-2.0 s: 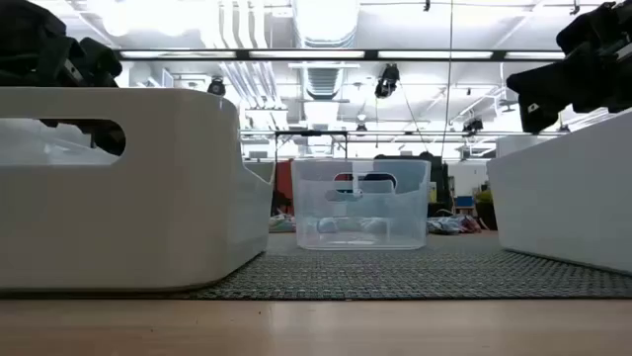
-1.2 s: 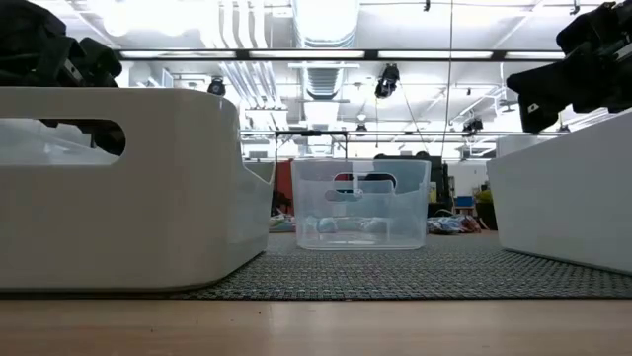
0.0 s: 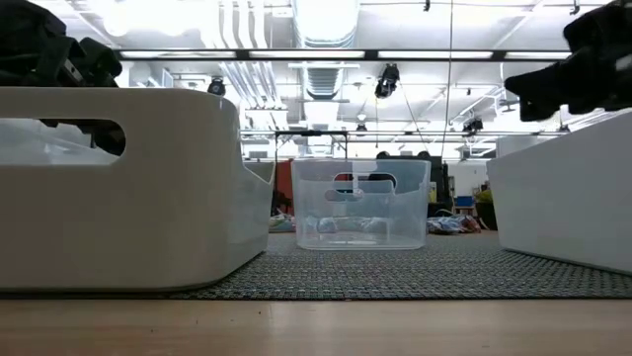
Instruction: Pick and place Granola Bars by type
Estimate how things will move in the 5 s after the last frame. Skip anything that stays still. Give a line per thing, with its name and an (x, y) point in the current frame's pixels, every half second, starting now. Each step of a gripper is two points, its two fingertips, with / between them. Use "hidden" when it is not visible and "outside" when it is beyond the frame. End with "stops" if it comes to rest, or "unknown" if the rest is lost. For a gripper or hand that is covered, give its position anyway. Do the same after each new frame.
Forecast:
robot's left gripper: (165, 133)/(165, 133) (165, 133)/(165, 133) (166, 132)/(166, 132) (174, 81)/(174, 81) (174, 64)/(174, 64) outside outside outside outside outside outside
robot's right gripper: (506, 87)/(506, 87) (504, 88)/(504, 88) (504, 84)/(504, 84) (506, 40)/(506, 40) outside outside outside outside outside outside outside

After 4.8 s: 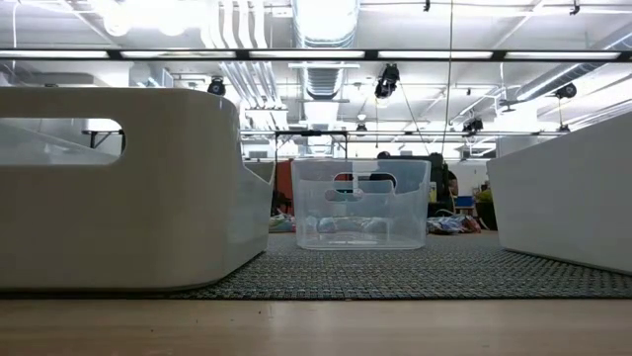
robot's right gripper: outside outside outside outside outside (437, 25)/(437, 25) (439, 53)/(439, 53) (448, 68)/(448, 68) (452, 78)/(452, 78) (462, 106)/(462, 106) (462, 141)/(462, 141)

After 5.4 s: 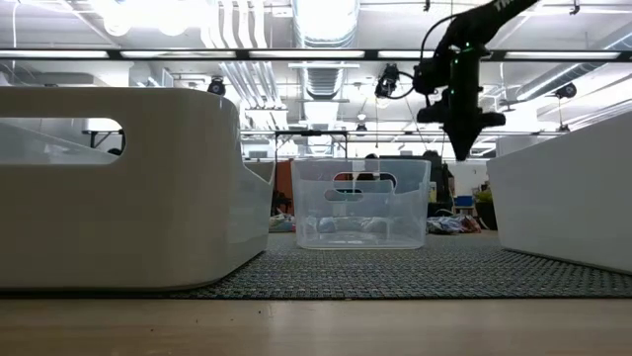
robot's right gripper: (460, 162)/(460, 162) (462, 184)/(462, 184) (454, 193)/(454, 193) (458, 202)/(458, 202) (454, 200)/(454, 200) (450, 197)/(450, 197) (448, 197)/(448, 197) (448, 197)/(448, 197) (449, 197)/(459, 198) (447, 197)/(464, 199) (445, 192)/(461, 193)

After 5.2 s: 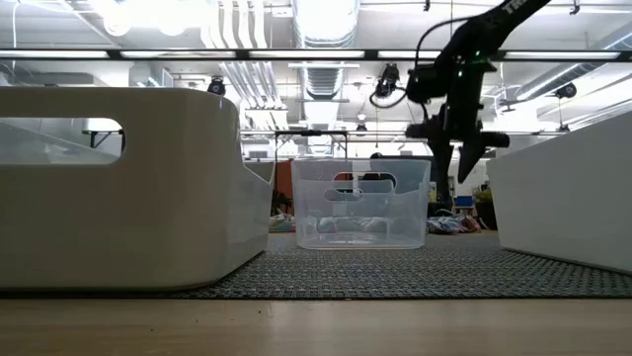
robot's right gripper: (443, 180)/(459, 181) (462, 171)/(479, 174) (464, 180)/(479, 182) (462, 181)/(475, 182) (466, 190)/(478, 192) (462, 180)/(472, 185) (473, 129)/(483, 135) (492, 145)/(502, 150) (490, 177)/(500, 180) (477, 190)/(486, 192) (481, 206)/(491, 204)

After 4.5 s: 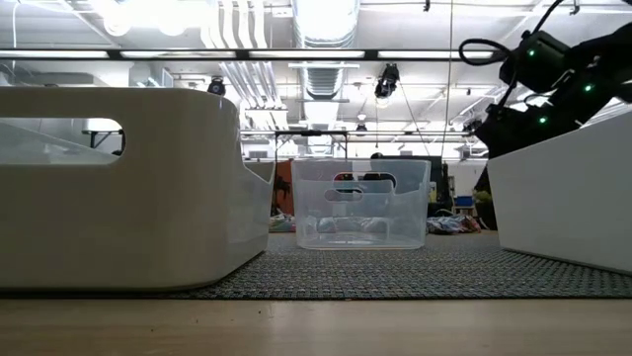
red-brown wrapped granola bar: (471, 224) (471, 224) (471, 224) (471, 224) (473, 226) (475, 226) (476, 226) (476, 226) (476, 225) (468, 220) (452, 197)
robot's right gripper: (477, 190)/(486, 192) (481, 206)/(491, 204) (471, 218)/(482, 217) (468, 218)/(483, 216) (465, 233)/(480, 229) (465, 232)/(480, 228) (465, 233)/(480, 228) (467, 233)/(480, 229) (474, 231)/(475, 231) (467, 222)/(468, 221) (457, 184)/(458, 184)

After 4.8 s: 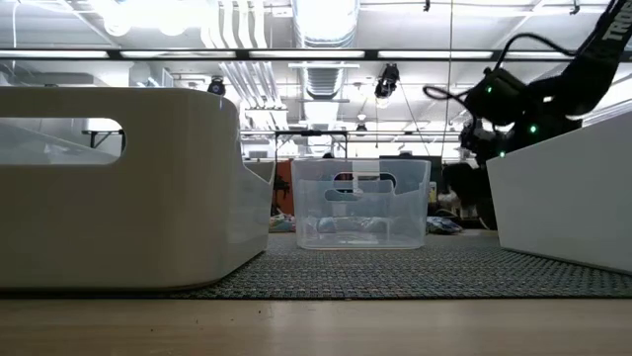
red-brown wrapped granola bar: (464, 217) (433, 167) (400, 111) (377, 43) hidden hidden hidden hidden hidden (200, 101) hidden
robot's right gripper: (465, 204)/(466, 204) (444, 161)/(445, 162) (412, 114)/(413, 114) (392, 42)/(393, 43) outside outside outside (249, 27)/(249, 30) (232, 93)/(233, 95) (232, 107)/(233, 109) (246, 123)/(248, 132)

